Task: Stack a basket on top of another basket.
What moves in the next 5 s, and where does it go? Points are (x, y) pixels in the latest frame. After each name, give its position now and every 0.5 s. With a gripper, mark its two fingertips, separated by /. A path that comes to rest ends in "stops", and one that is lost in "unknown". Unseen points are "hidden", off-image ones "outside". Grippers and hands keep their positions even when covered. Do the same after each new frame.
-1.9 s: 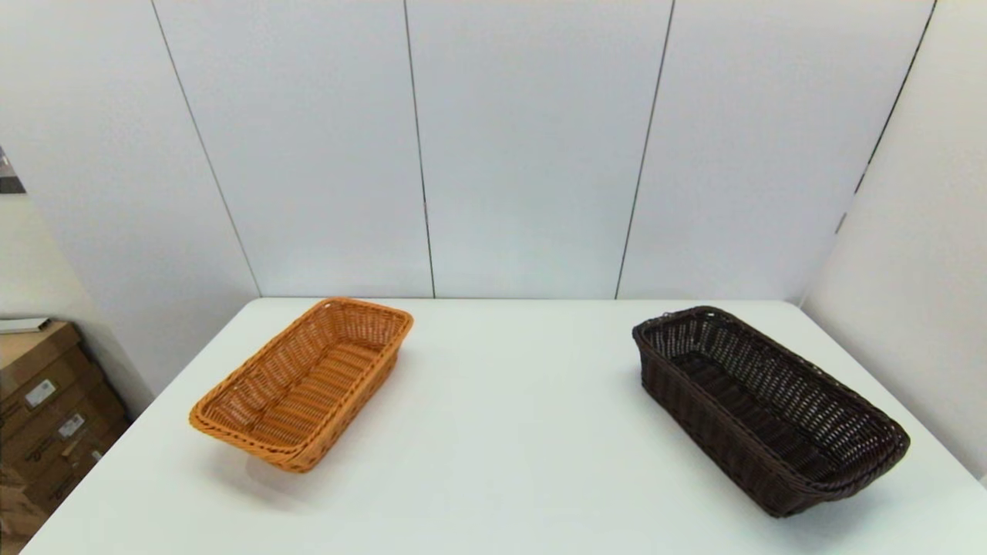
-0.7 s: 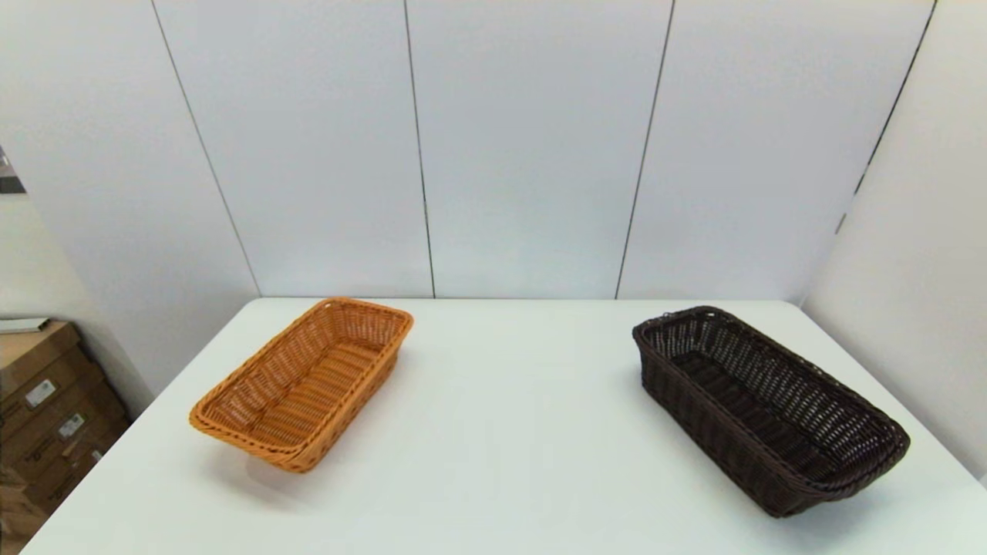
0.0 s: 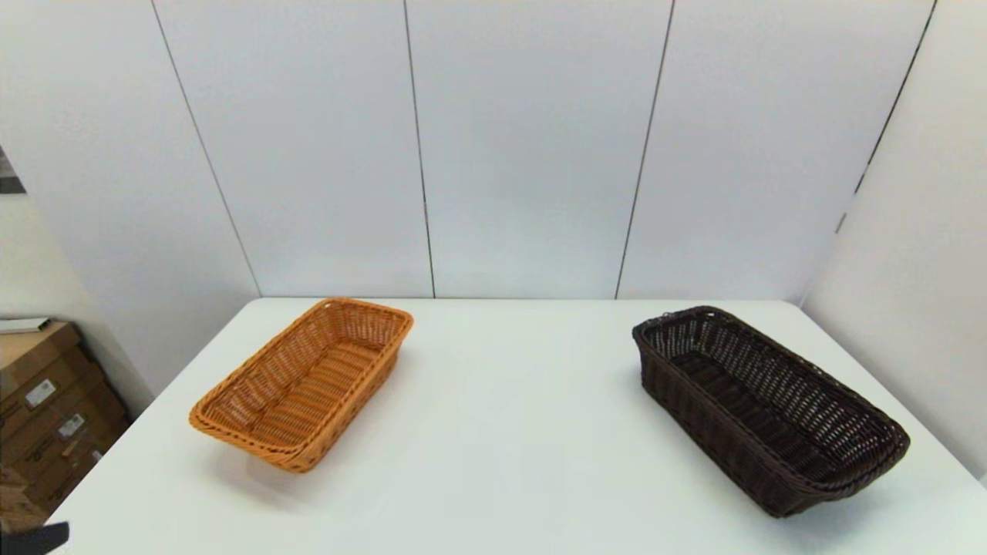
orange wicker basket: (304, 385) (304, 385) (304, 385) (304, 385) (304, 385) (304, 385) (304, 385) (310, 384) (332, 379) (367, 372) (421, 392)
robot's left gripper: outside/(66, 511) (109, 454)/(205, 375) (193, 429)/(259, 363) (202, 457)/(265, 394) (211, 477)/(273, 413) (225, 482)/(285, 418) (230, 486)/(289, 423) (252, 466)/(275, 441) (270, 449)/(278, 441) (293, 433)/(301, 425) (338, 434)/(347, 430)

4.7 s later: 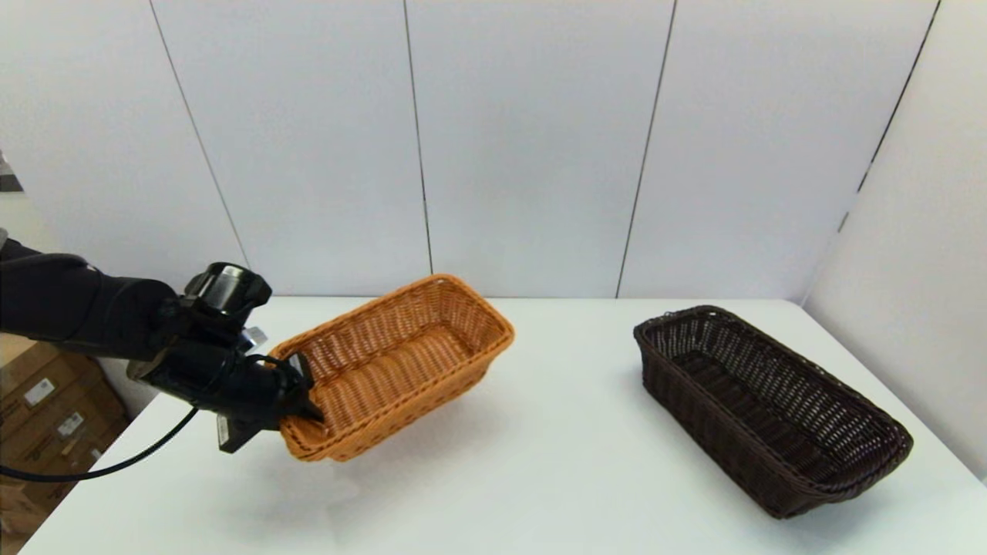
orange wicker basket: (384, 368) (453, 412) (477, 418) (498, 422) (511, 425) stops
robot's left gripper: (313, 424)/(321, 417) (351, 441)/(360, 437) (372, 427)/(381, 424) (404, 433)/(413, 431) (412, 436)/(421, 434) stops

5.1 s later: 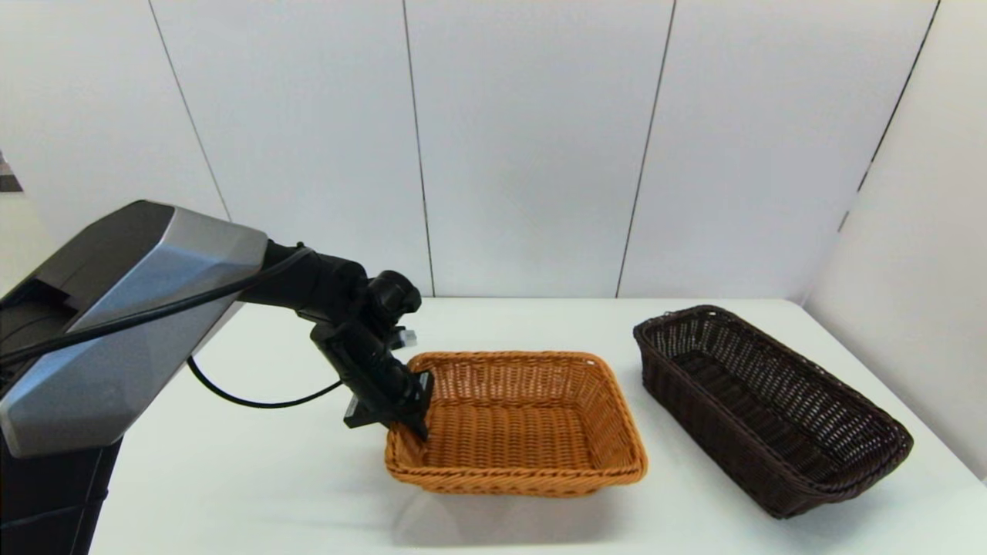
robot's left gripper: (414, 436)/(423, 435) (400, 437)/(439, 429) (347, 380)/(410, 365) (36, 488)/(137, 487) outside outside outside outside stops

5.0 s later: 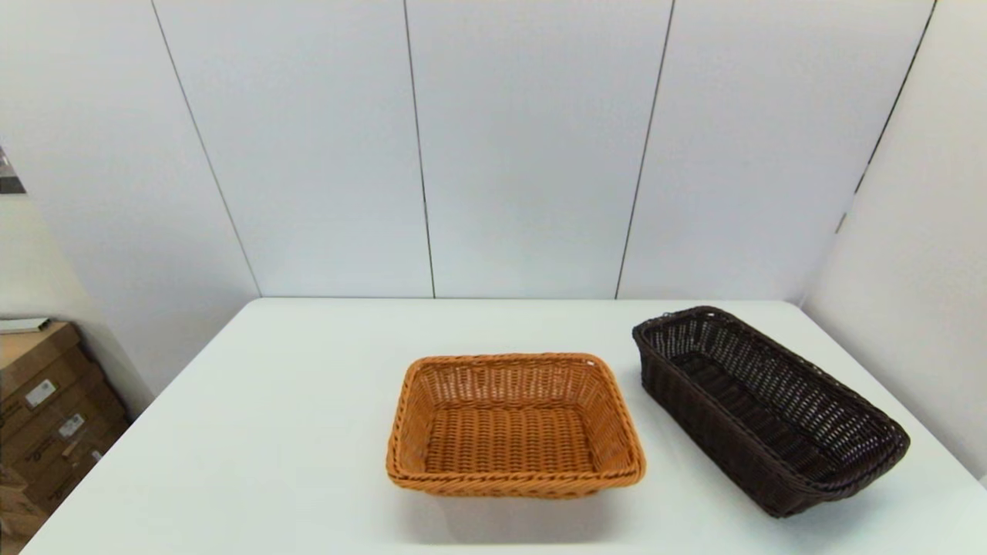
dark brown wicker basket: (767, 410) (767, 410) (767, 410) (767, 410) (767, 410) (767, 410) (767, 410) (767, 410) (767, 410) (767, 400) (772, 373)
robot's right gripper: outside outside (919, 402)/outside (866, 386)/(965, 427) (848, 427)/(942, 480) (804, 441)/(891, 504) (786, 438)/(866, 504) (786, 440)/(861, 506) (797, 452)/(847, 496) (830, 458)/(840, 467) (862, 419)/(870, 429)

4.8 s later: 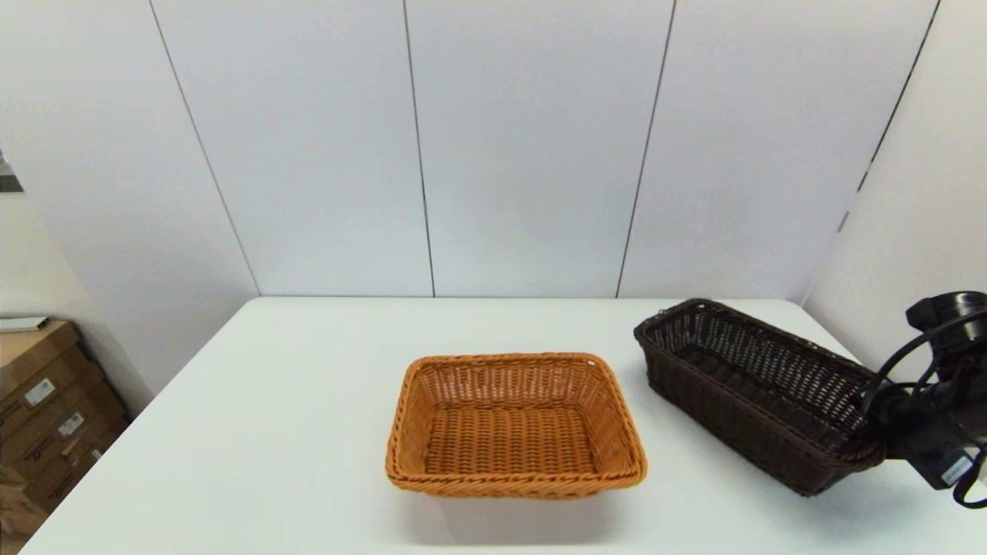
dark brown wicker basket: (768, 395) (777, 340) (722, 301) (593, 349) (523, 384) (491, 396) (479, 395) (497, 379) (512, 380) (510, 385) (506, 385)
robot's right gripper: (849, 437)/(858, 446) (866, 386)/(874, 396) (826, 323)/(835, 332) (688, 345)/(699, 351) (634, 395)/(646, 398) (601, 380)/(612, 384) (588, 380)/(598, 384) (597, 365)/(606, 368) (608, 364)/(617, 367) (604, 370)/(613, 373) (600, 370)/(609, 372)

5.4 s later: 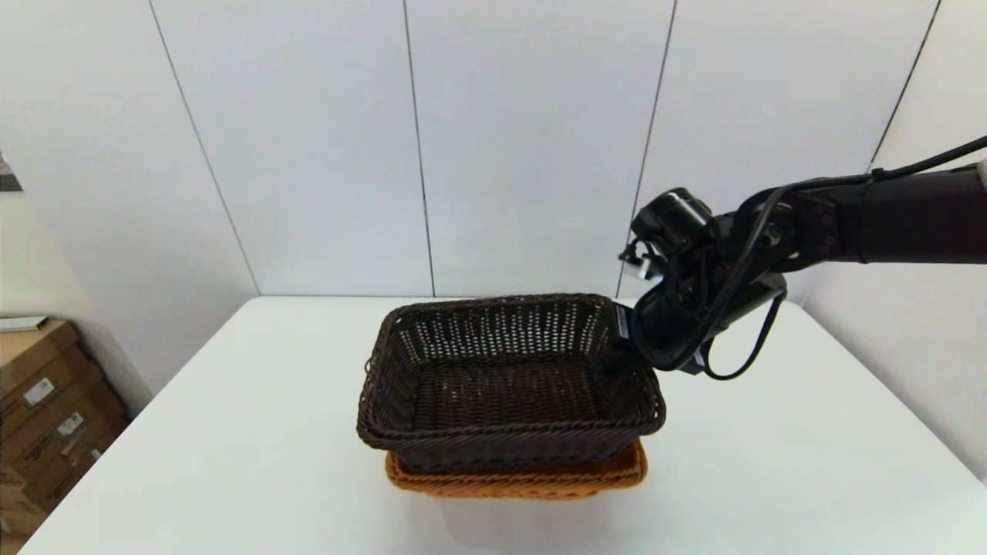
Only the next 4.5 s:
robot's right gripper: (601, 367)/(609, 370) (597, 365)/(605, 368) (595, 373)/(603, 376) (591, 372)/(610, 378) (580, 364)/(625, 379) (592, 328)/(646, 349) (664, 320)/(740, 343) (890, 418)/outside outside outside

